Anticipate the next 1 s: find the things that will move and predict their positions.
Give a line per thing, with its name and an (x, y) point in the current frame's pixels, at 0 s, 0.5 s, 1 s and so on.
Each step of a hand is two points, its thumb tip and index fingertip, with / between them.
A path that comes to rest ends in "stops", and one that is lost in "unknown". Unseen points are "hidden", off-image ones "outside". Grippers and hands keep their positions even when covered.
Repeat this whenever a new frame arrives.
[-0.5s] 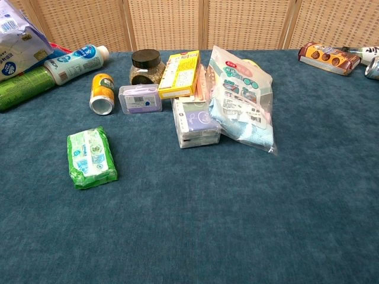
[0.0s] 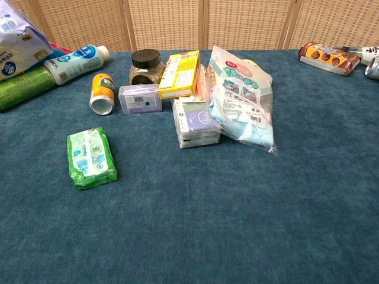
five-fingered robot hand: outside (5, 135)/(78, 83) (64, 167)/(136, 131)

